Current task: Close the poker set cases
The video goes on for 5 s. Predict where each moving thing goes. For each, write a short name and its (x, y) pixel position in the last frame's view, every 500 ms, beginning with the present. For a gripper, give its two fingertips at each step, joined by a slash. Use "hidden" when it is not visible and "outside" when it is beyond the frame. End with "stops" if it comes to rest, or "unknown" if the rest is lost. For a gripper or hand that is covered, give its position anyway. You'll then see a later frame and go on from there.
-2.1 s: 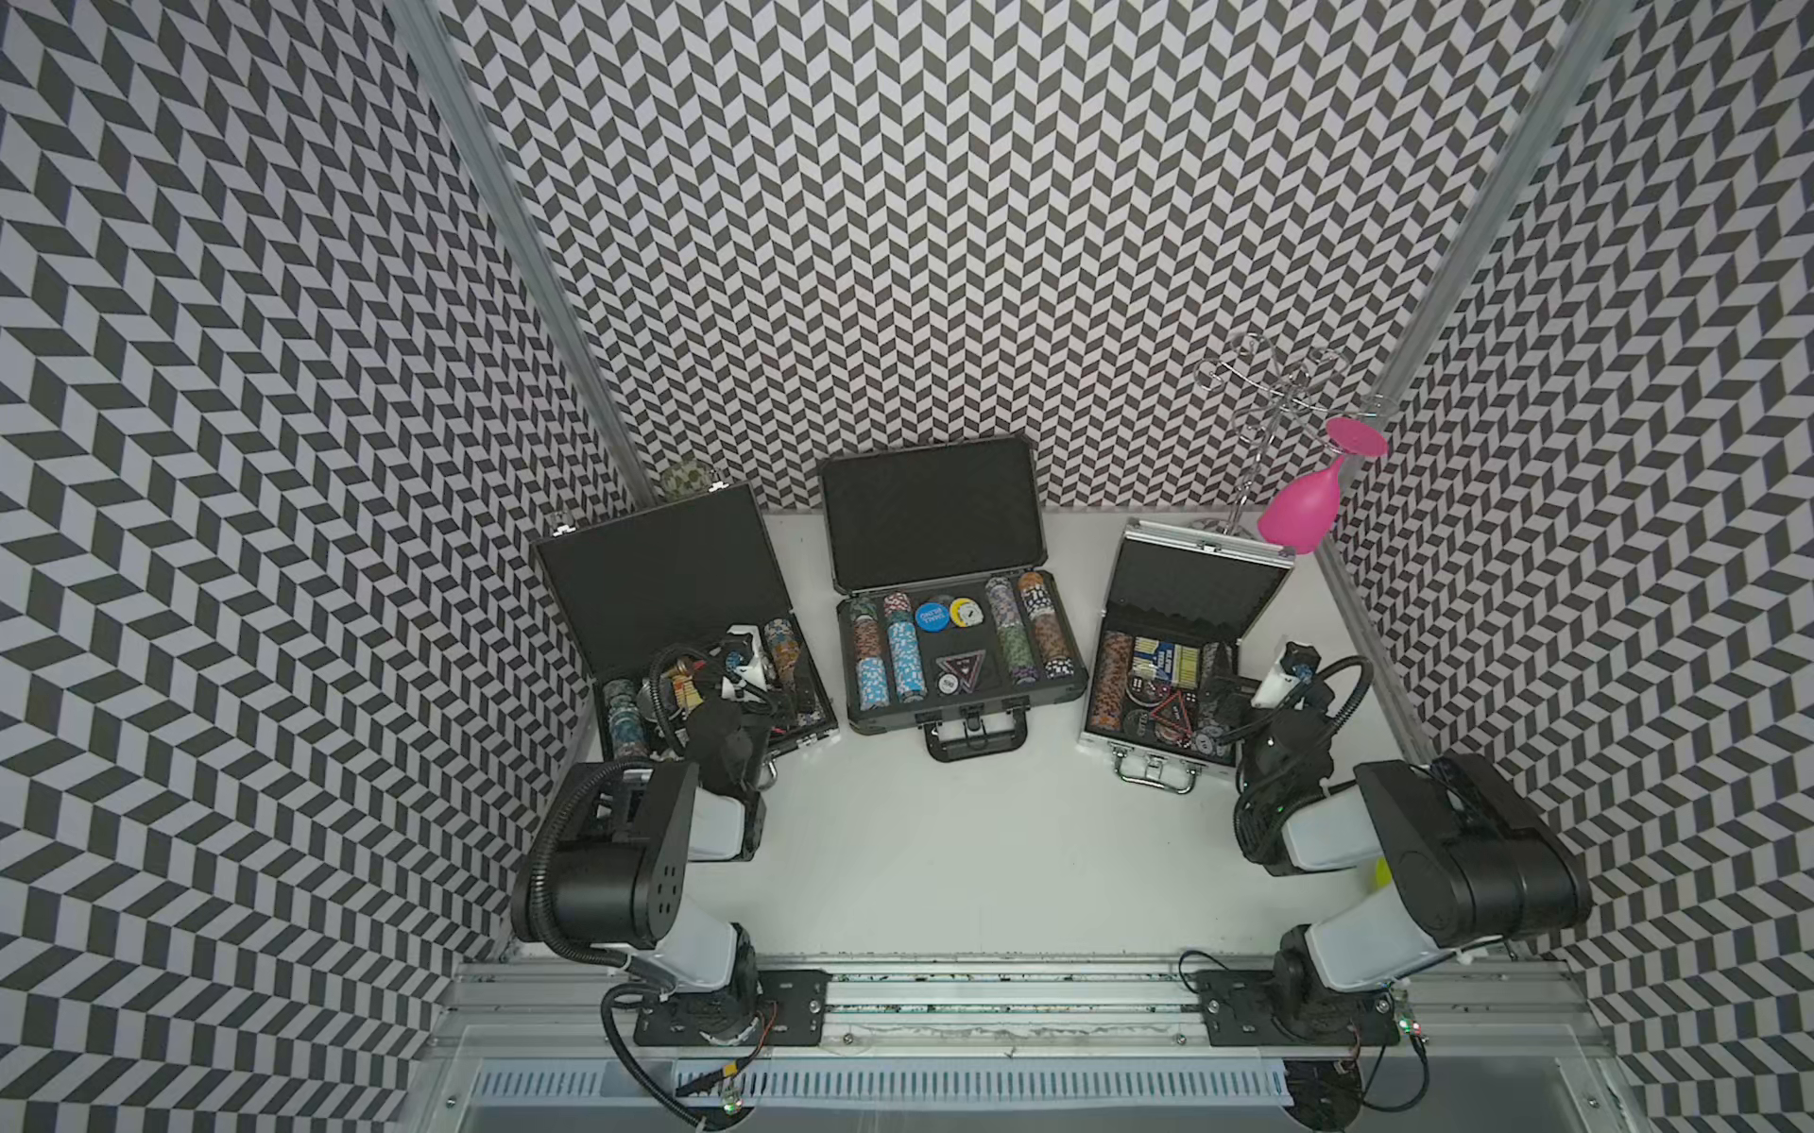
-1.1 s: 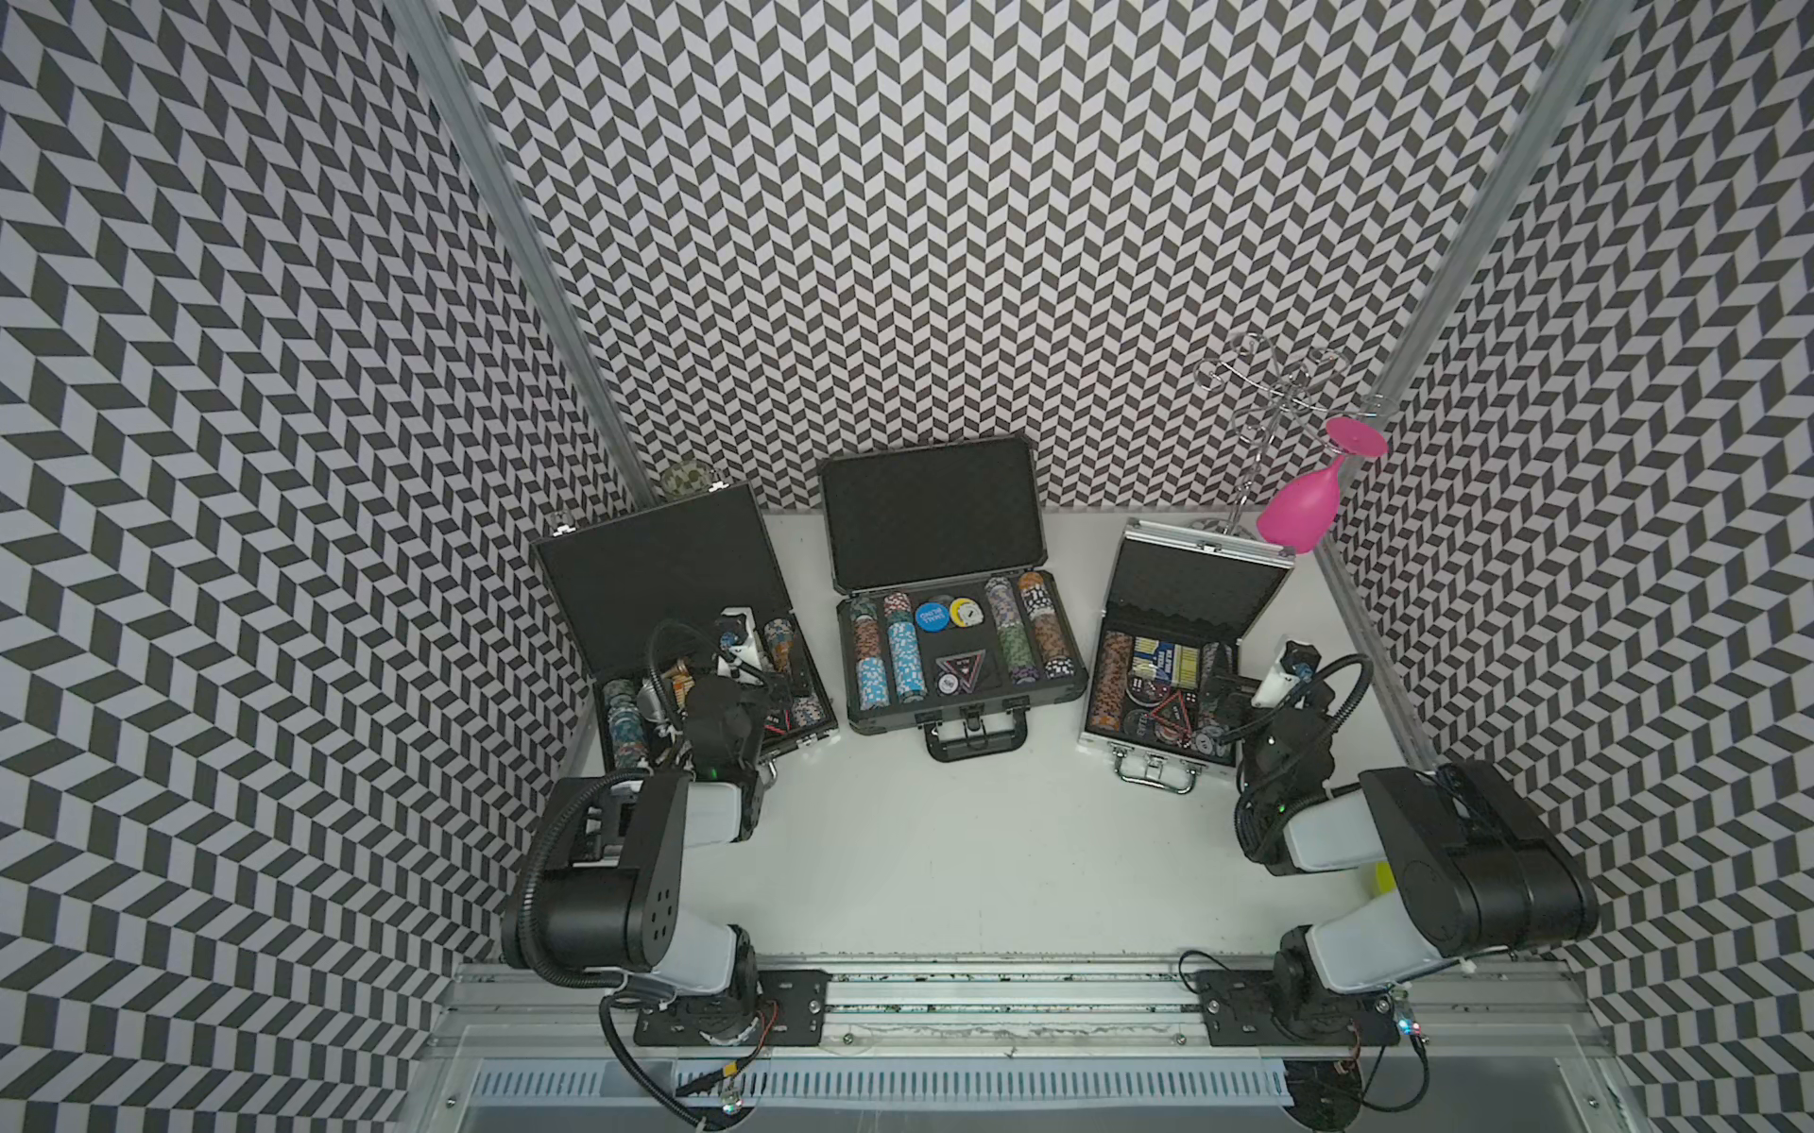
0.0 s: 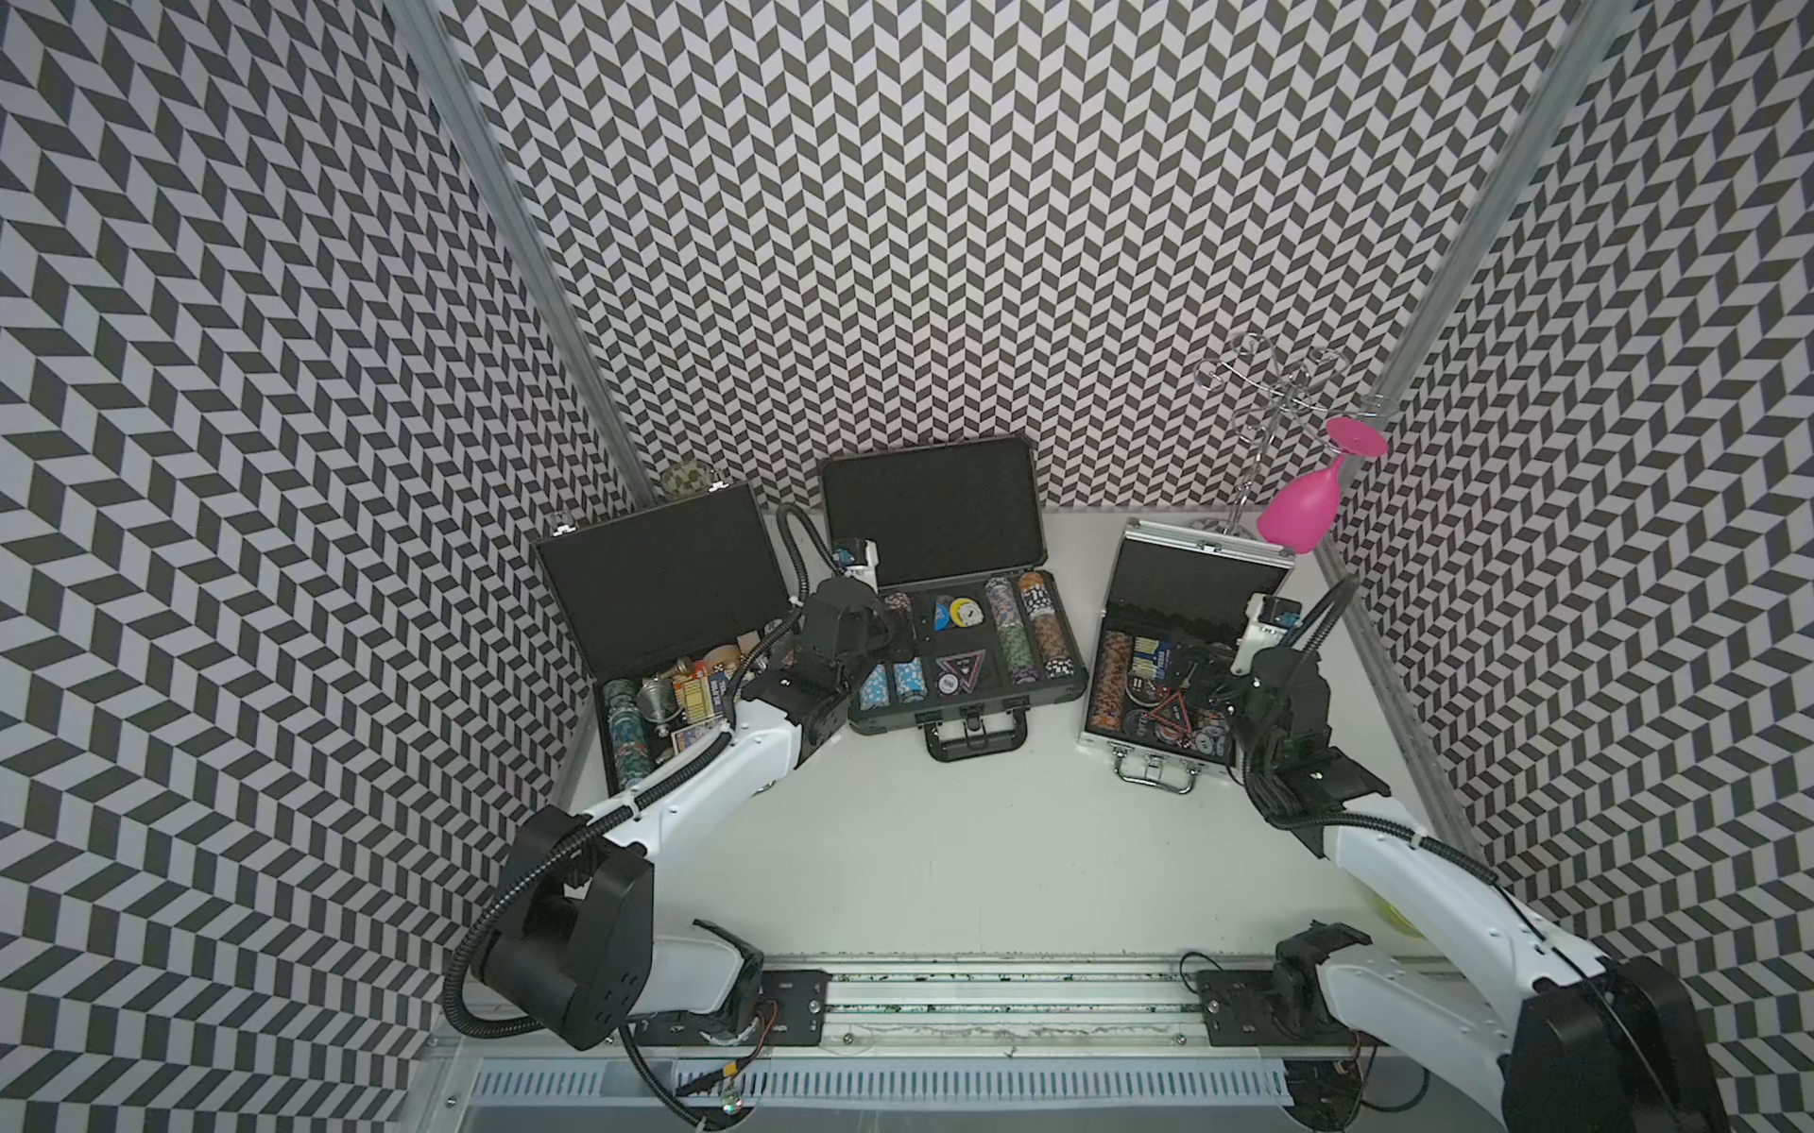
robot's left gripper: (861, 604)/(928, 599) (894, 631)/(960, 632) (895, 640)/(961, 640) (890, 649)/(956, 648) (889, 648)/(955, 647) (883, 640)/(950, 641) stops
robot's right gripper: (1174, 631)/(1244, 647) (1146, 631)/(1213, 649) (1177, 561)/(1217, 597) (1199, 533)/(1221, 576) (1207, 528)/(1219, 568) (1209, 538)/(1214, 562) (1210, 544)/(1213, 560) (1210, 574)/(1215, 594) (1211, 610)/(1219, 636) (1193, 678)/(1205, 711) (1192, 702)/(1210, 738)

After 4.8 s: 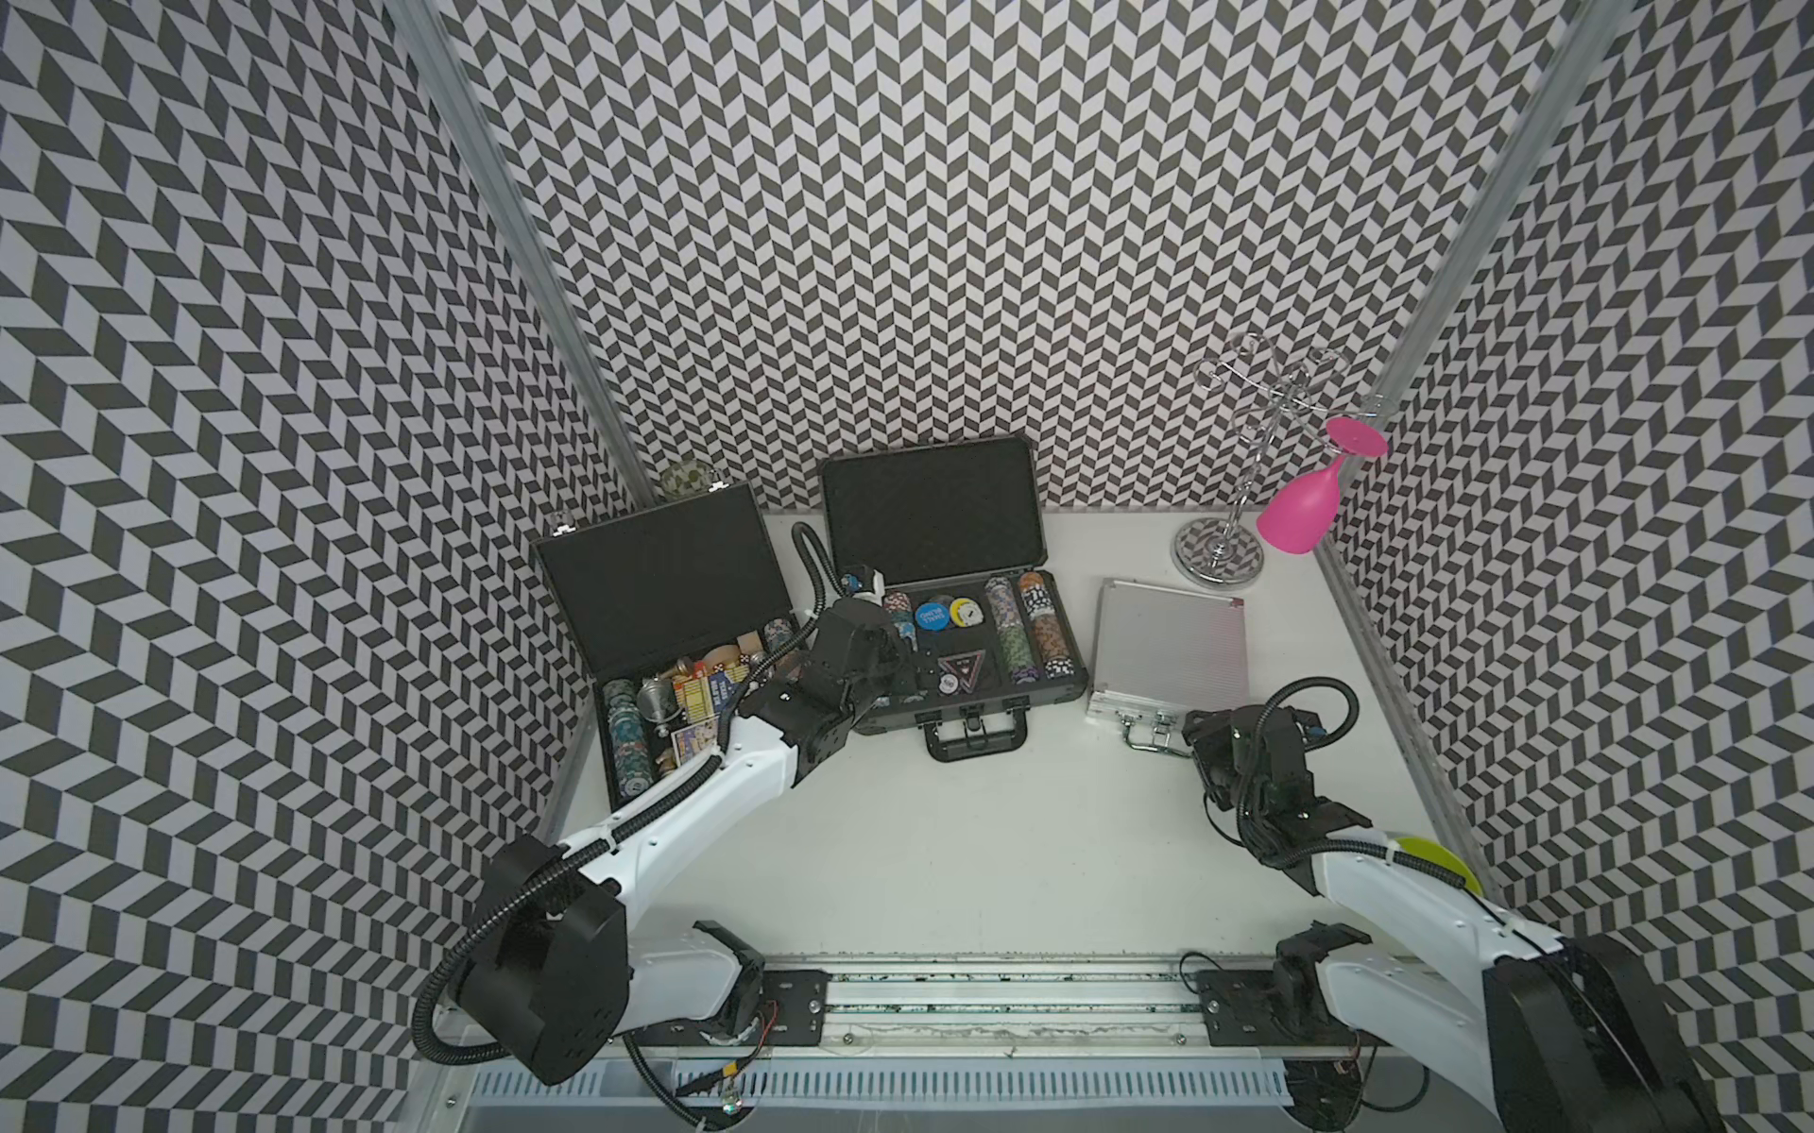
robot's left gripper: (867, 644)/(935, 639) (925, 652)/(992, 663) (1028, 653)/(1090, 674) (1082, 639)/(1137, 657) (1094, 644)/(1140, 657) (1101, 649)/(1139, 663) (1102, 664)/(1136, 681) (1101, 684)/(1135, 703) (1098, 690)/(1133, 708) (1104, 682)/(1142, 701) (1111, 729)/(1139, 743)
robot's right gripper: (1190, 714)/(1204, 748) (1200, 634)/(1233, 671) (1223, 638)/(1269, 668) (1225, 667)/(1270, 695) (1209, 671)/(1250, 696) (1216, 686)/(1248, 706) (1219, 707)/(1249, 727) (1222, 723)/(1249, 742) (1200, 756)/(1230, 776) (1209, 683)/(1240, 701) (1179, 695)/(1191, 700)

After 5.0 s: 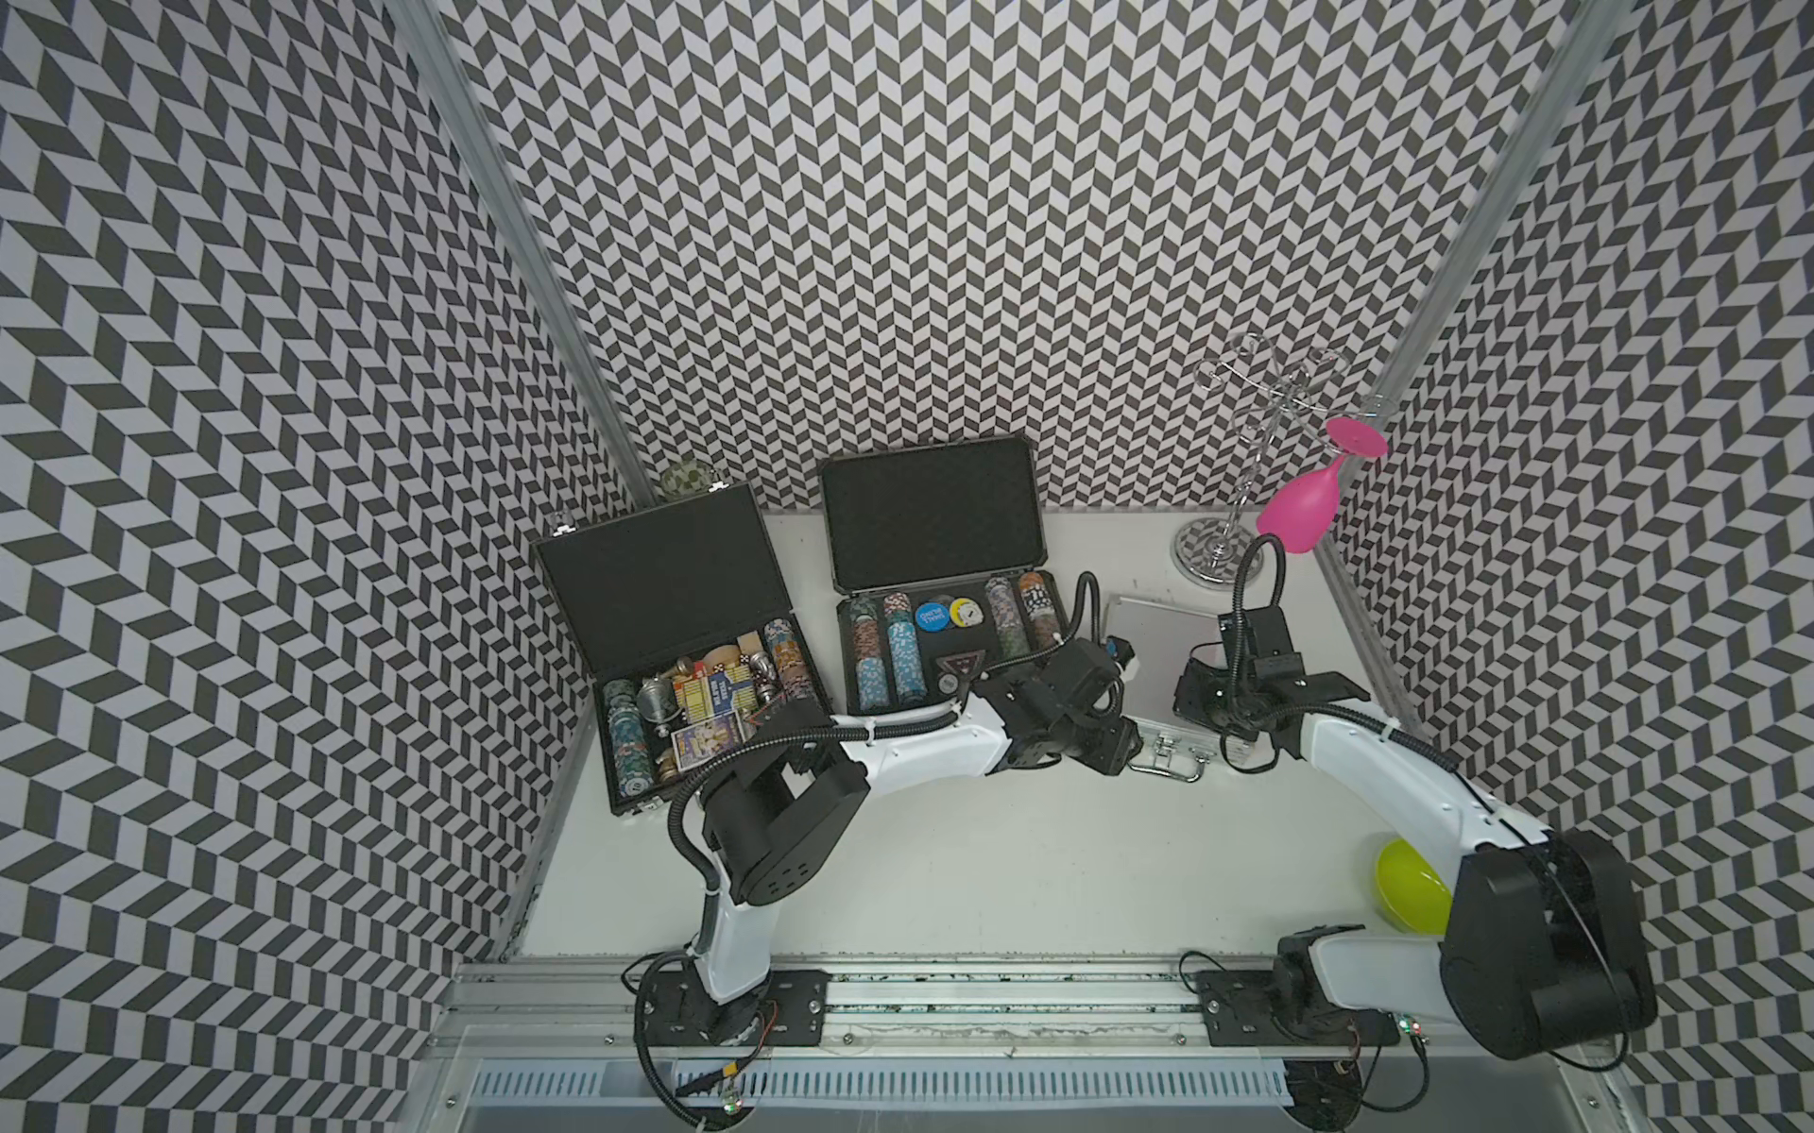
robot's left gripper: (1113, 733)/(1143, 747) (1137, 746)/(1183, 766) (1140, 754)/(1172, 766) (1148, 766)/(1182, 773) (1153, 761)/(1194, 770) (1152, 752)/(1202, 763) (1156, 757)/(1212, 769) (1163, 758)/(1214, 769) (1165, 760)/(1213, 769) (1148, 759)/(1198, 769) (1120, 752)/(1173, 764)

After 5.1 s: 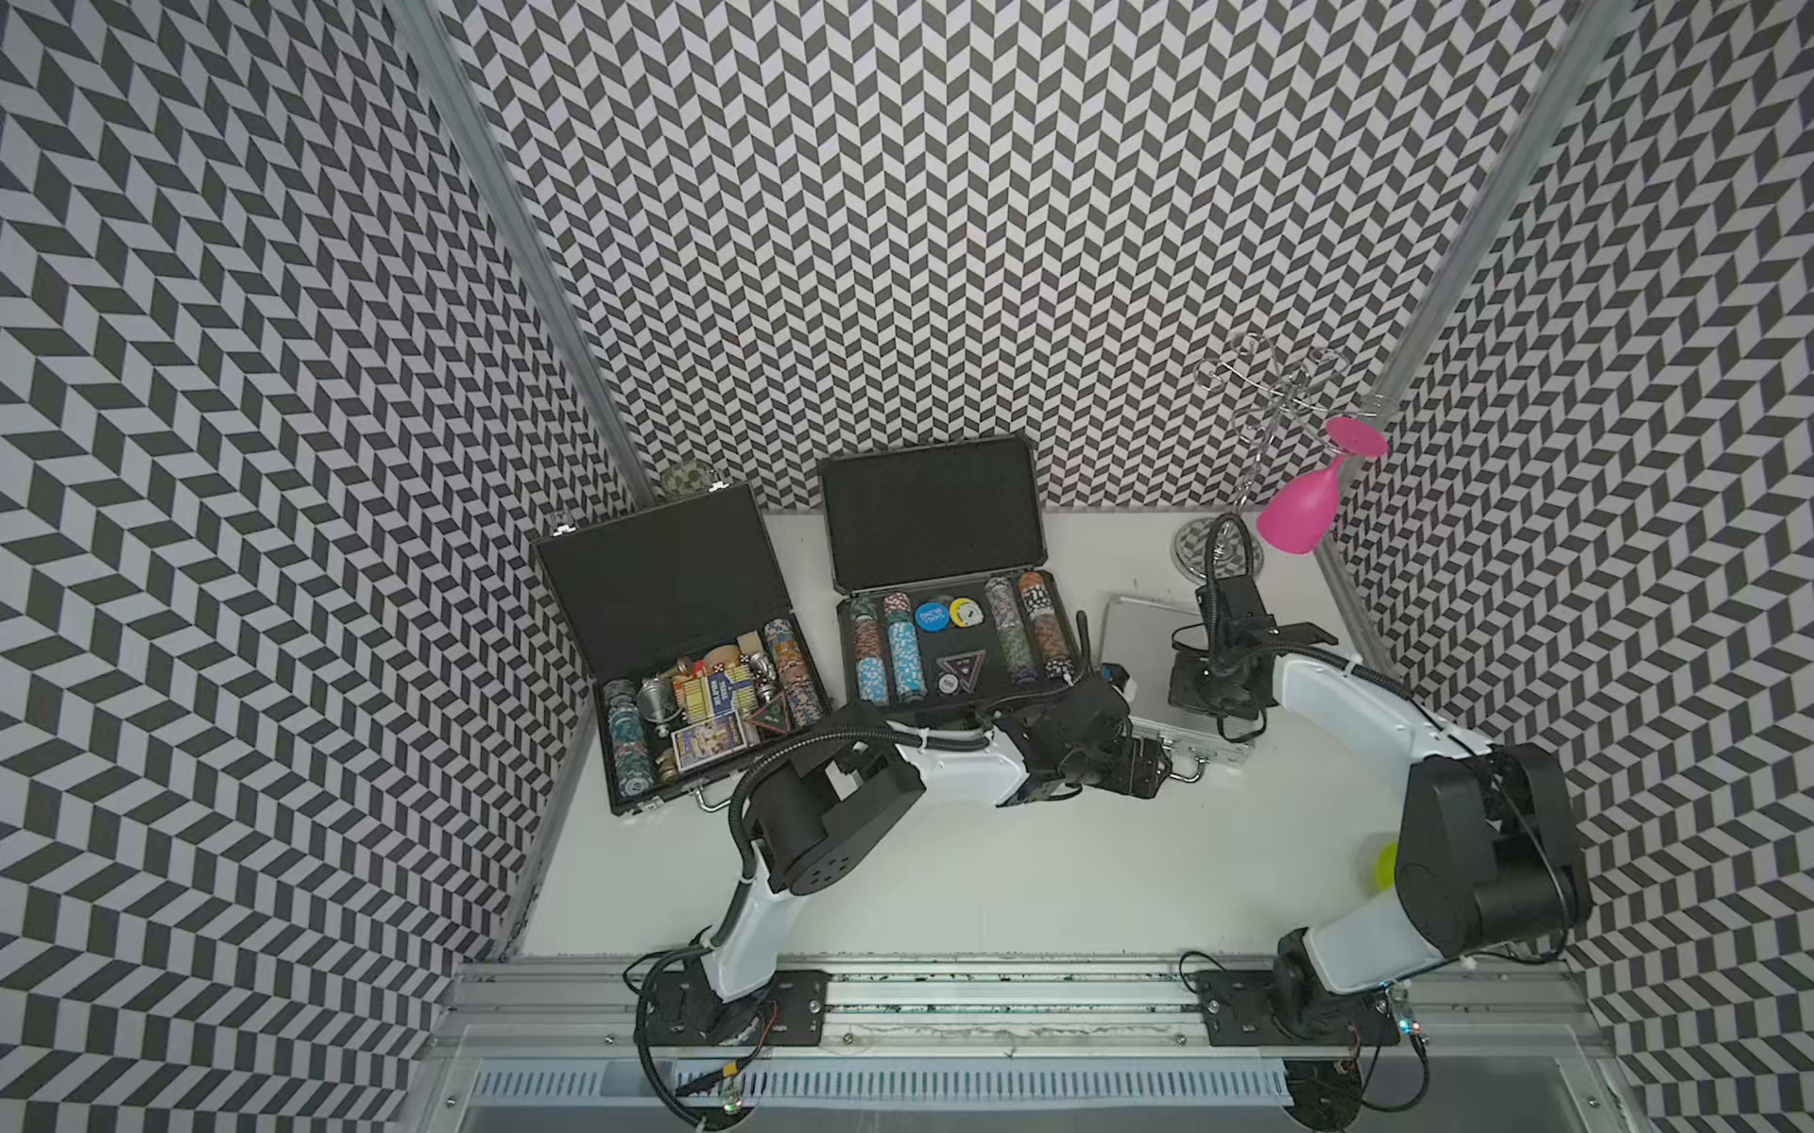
robot's left gripper: (1118, 755)/(1172, 767) (1133, 762)/(1181, 775) (1145, 751)/(1191, 767) stops

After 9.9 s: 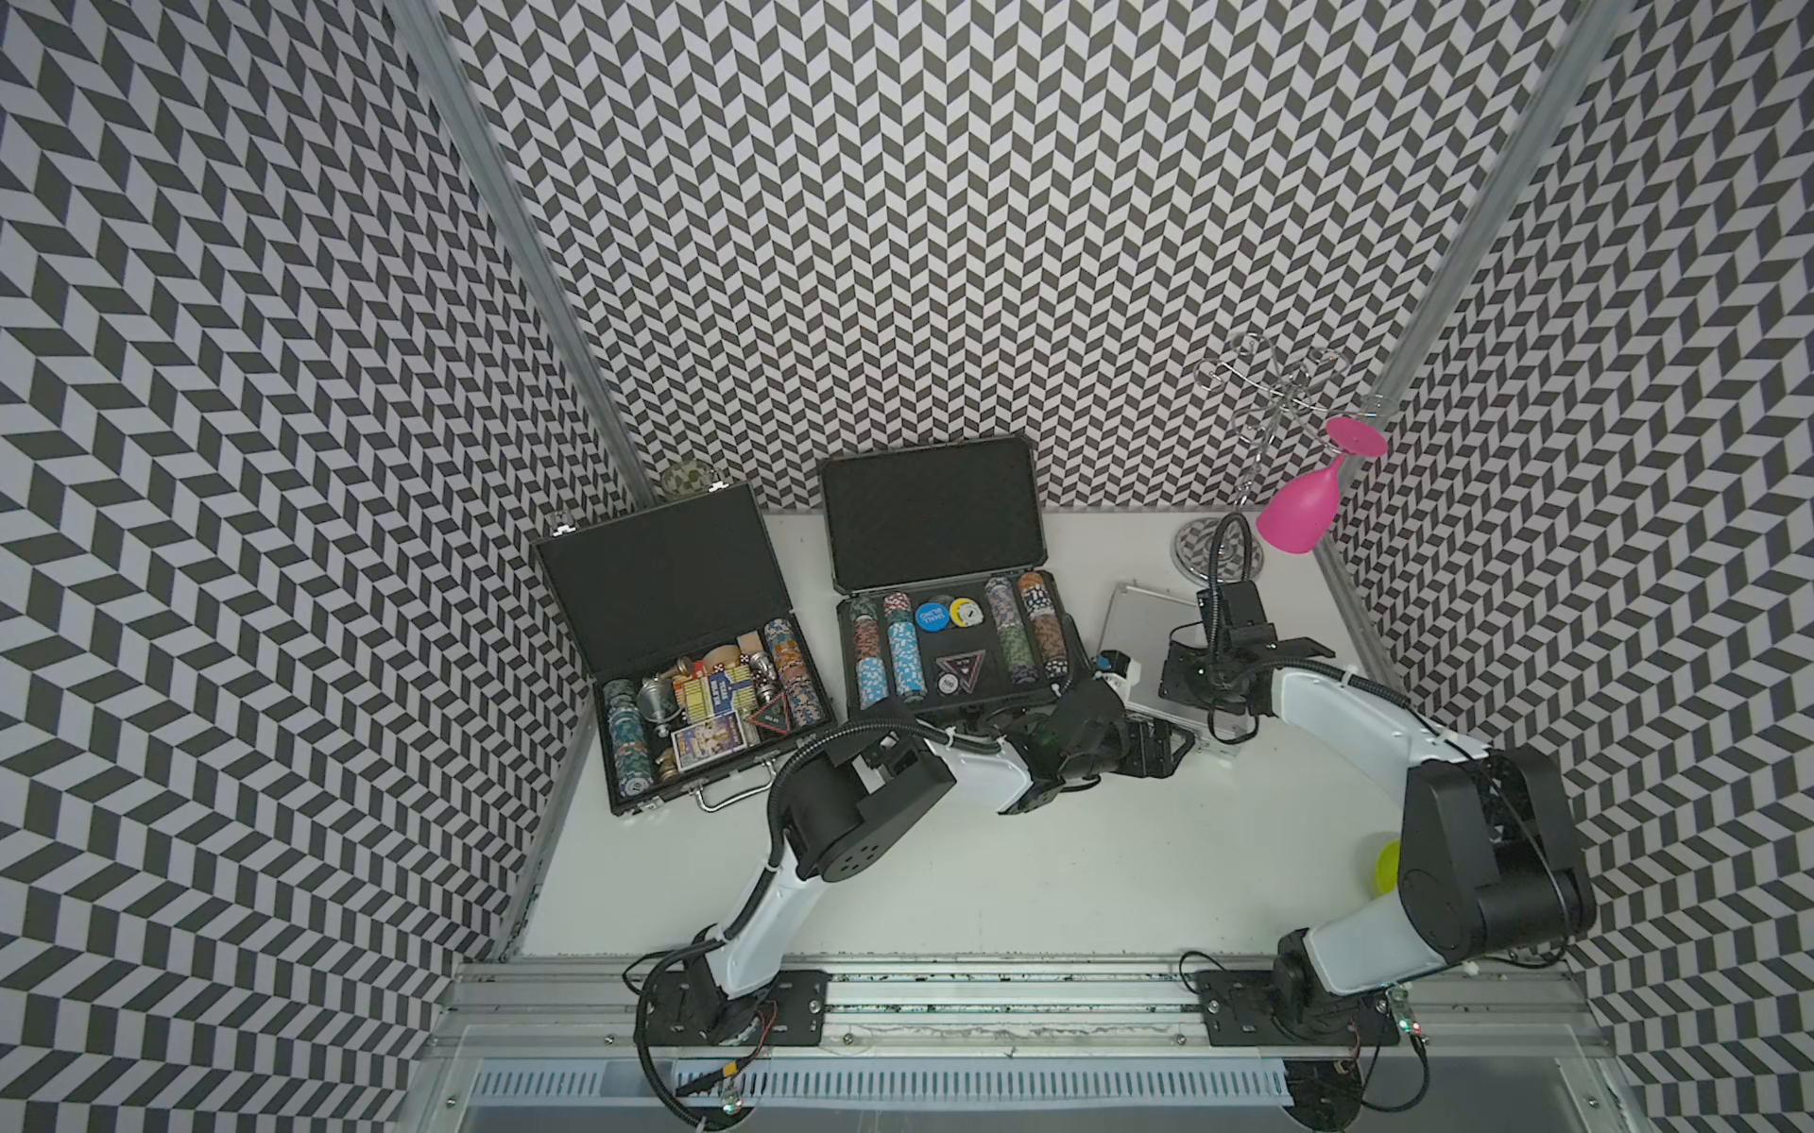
robot's left gripper: (1146, 733)/(1195, 738) (1167, 741)/(1212, 748) (1163, 748)/(1204, 752) (1154, 747)/(1196, 749) (1157, 742)/(1202, 742) (1156, 742)/(1202, 738) (1157, 742)/(1204, 738) (1158, 741)/(1199, 735) (1156, 741)/(1195, 733) (1135, 744)/(1180, 735) (1111, 744)/(1158, 737)

